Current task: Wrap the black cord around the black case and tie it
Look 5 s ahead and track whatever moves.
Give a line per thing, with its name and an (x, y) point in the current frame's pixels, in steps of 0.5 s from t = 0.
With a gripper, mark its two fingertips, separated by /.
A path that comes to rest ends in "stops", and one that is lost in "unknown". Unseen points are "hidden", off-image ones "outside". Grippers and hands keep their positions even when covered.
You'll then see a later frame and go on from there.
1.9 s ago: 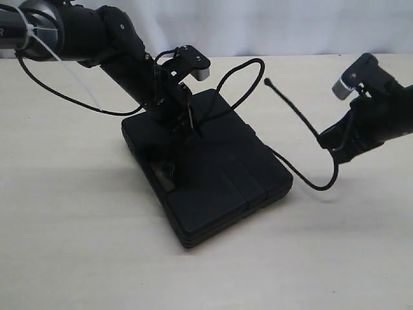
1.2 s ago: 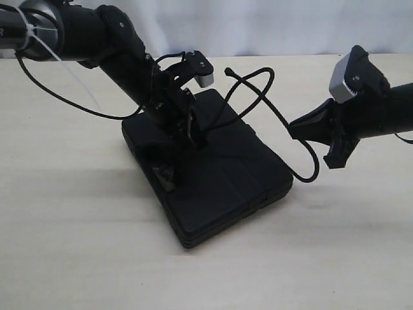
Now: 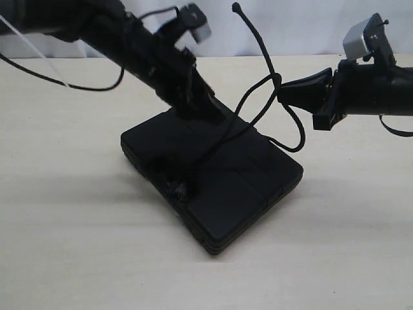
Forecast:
black plastic case: (212, 170) (212, 170) (212, 170) (212, 170) (212, 170) (212, 170) (212, 170) (212, 170) (218, 167) (223, 164) (206, 170)
black cord: (249, 120) (249, 120) (250, 120) (251, 120) (252, 122) (256, 124) (263, 125) (270, 127) (271, 129) (272, 130) (269, 134)
robot's left gripper: (214, 97)/(225, 119) (233, 31)/(258, 30) (265, 32)/(280, 34) (271, 33)/(272, 33) (272, 16)/(273, 16) (284, 22)/(285, 22) (219, 58)/(234, 71) (137, 151)/(158, 158) (147, 177)/(169, 180) (152, 155)/(173, 159) (154, 151)/(166, 153)
robot's right gripper: (276, 95)/(277, 93) (276, 94)/(277, 93) (276, 94)/(277, 93) (273, 98)/(282, 89) (286, 65)/(306, 41) (269, 90)/(280, 74) (305, 47)/(307, 45) (340, 55)/(343, 54) stops

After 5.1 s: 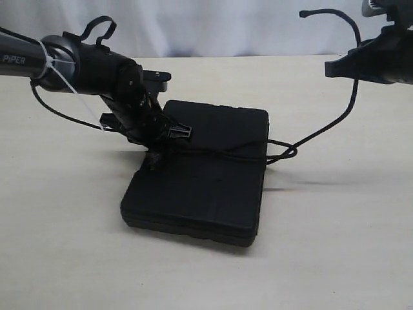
black plastic case: (201, 172) (153, 148) (149, 152) (144, 149) (141, 148) (133, 147) (119, 145) (116, 147) (116, 148) (120, 150) (125, 152)
black cord: (268, 136) (237, 115) (235, 129) (234, 131) (234, 133) (229, 132) (218, 130) (219, 136) (219, 138) (225, 136) (231, 134)
robot's left gripper: (153, 149)/(162, 151) (105, 138)/(114, 138) (101, 138)/(109, 138) (97, 135)/(106, 135) (93, 131)/(102, 131) (74, 132)/(83, 132) (74, 132)/(83, 132) (73, 134)/(82, 134) (73, 134)/(82, 134) (73, 134)/(82, 134) (79, 135)/(88, 135)
robot's right gripper: (349, 58)/(353, 58) (382, 57)/(384, 58) (376, 118)/(378, 119) (391, 132)/(393, 133) (400, 137)/(402, 138) outside (331, 89)/(351, 80) (221, 110)/(228, 93) (214, 145)/(217, 128) (216, 147)/(217, 142) (238, 140)/(239, 138)

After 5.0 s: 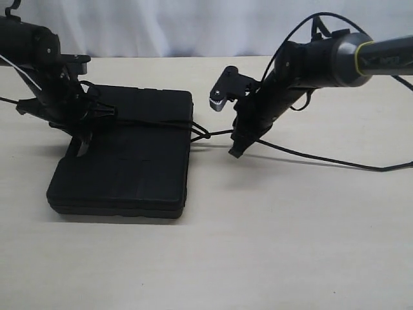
black plastic case: (125, 152) (127, 151) (137, 154) (146, 154) stops
black cord: (231, 134) (234, 136) (241, 133) (247, 136) stops
robot's left gripper: (79, 135)/(88, 135) (81, 135)/(90, 135) (69, 126)/(88, 126) (46, 88)/(67, 89) (16, 92)/(40, 94) (27, 111)/(27, 111) outside outside outside outside outside
robot's right gripper: (238, 140)/(239, 138) (263, 149)/(265, 147) (270, 135)/(272, 134) (285, 138)/(295, 126) (337, 140)/(345, 136) outside outside outside outside outside outside

